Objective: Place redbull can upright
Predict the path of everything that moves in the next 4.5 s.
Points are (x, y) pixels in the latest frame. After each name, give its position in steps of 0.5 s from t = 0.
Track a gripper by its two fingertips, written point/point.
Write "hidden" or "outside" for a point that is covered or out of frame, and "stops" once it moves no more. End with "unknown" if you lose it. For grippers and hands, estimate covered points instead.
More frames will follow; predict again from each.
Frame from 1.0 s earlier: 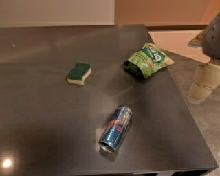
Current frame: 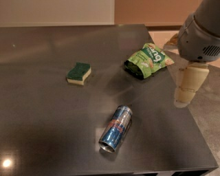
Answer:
blue and silver Red Bull can: (116, 129) (116, 129) (116, 129) (116, 129) (116, 129) (119, 131) (129, 140) (138, 146) (146, 153) (146, 153)
robot gripper with beige fingers: (164, 48)/(180, 106) (142, 59)/(168, 115) (121, 71)/(158, 124) (108, 82)/(154, 129) (94, 95)/(146, 135) (91, 112)/(148, 148) (106, 136)/(168, 169) (110, 137)/(173, 170) (114, 137)/(178, 170) (113, 130)/(185, 166)

